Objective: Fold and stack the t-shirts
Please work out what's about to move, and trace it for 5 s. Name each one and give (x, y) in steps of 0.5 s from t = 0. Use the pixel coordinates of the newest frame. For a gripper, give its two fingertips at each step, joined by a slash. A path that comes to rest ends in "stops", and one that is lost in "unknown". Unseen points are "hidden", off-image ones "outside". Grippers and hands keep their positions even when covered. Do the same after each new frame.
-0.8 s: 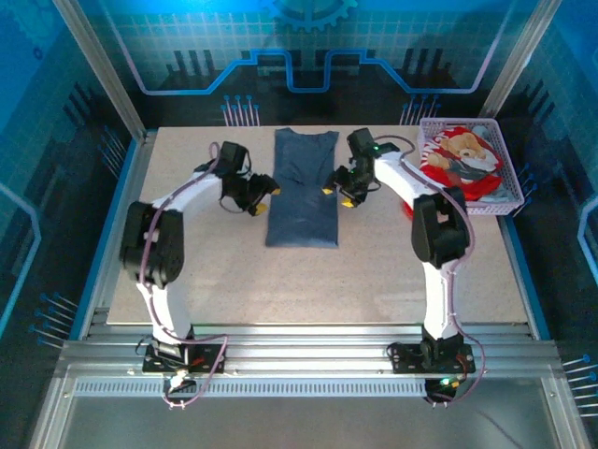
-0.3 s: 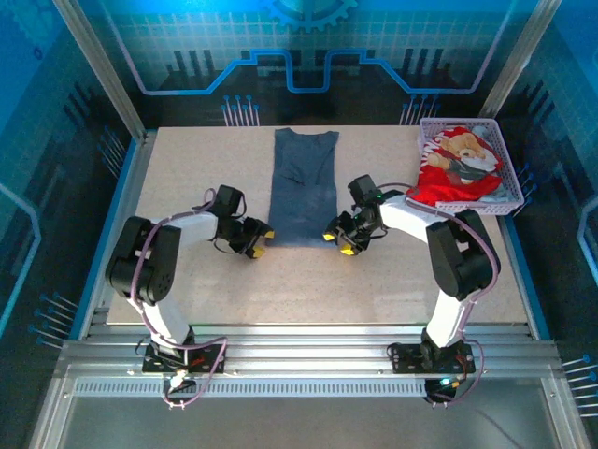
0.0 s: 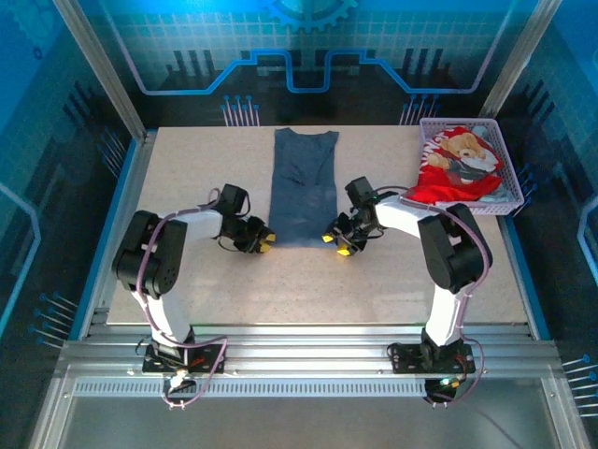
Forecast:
dark blue t-shirt: (304, 190) (305, 186) (306, 204) (307, 222) (307, 235) (307, 231) (307, 226) (307, 226) (287, 215) (254, 196) (221, 177)
robot's left gripper: (269, 241)/(272, 236) (273, 234)/(273, 234) (270, 271)/(270, 271) (270, 265)/(270, 264) (273, 220)/(273, 220) (265, 195)/(276, 181) (266, 207)/(274, 197) (280, 224)/(288, 215) (291, 268)/(300, 247) (299, 252)/(301, 239) (234, 209)/(234, 202)
robot's right gripper: (329, 237)/(339, 247) (332, 236)/(332, 237) (337, 275)/(337, 275) (345, 274)/(345, 275) (340, 222)/(340, 222) (324, 169)/(339, 185) (341, 199)/(355, 209) (336, 210)/(345, 216) (312, 219)/(320, 225) (325, 207)/(337, 216) (353, 209)/(365, 219)

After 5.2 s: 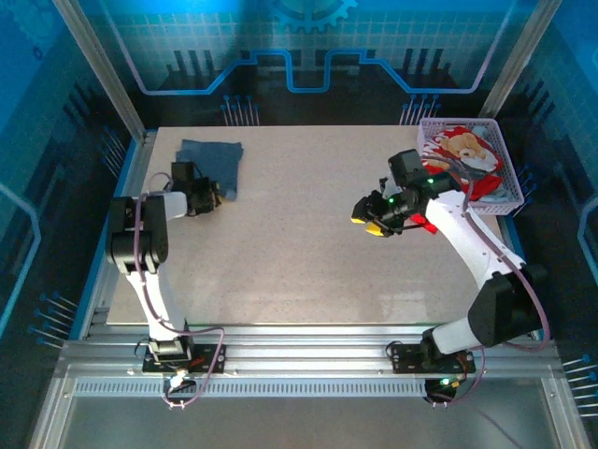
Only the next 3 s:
dark blue t-shirt: (207, 169) (204, 165) (200, 161) (196, 156) stops
robot's left gripper: (215, 192)/(214, 185) (201, 181)/(201, 163) (181, 175)/(195, 147) (166, 237)/(202, 229) (169, 229)/(201, 221) (176, 220)/(208, 214) (182, 207)/(214, 204)
robot's right gripper: (357, 216)/(369, 225) (355, 201)/(368, 212) (367, 171)/(393, 183) (405, 237)/(440, 243) (408, 223)/(442, 229) (403, 214)/(435, 218) (396, 203)/(428, 204)

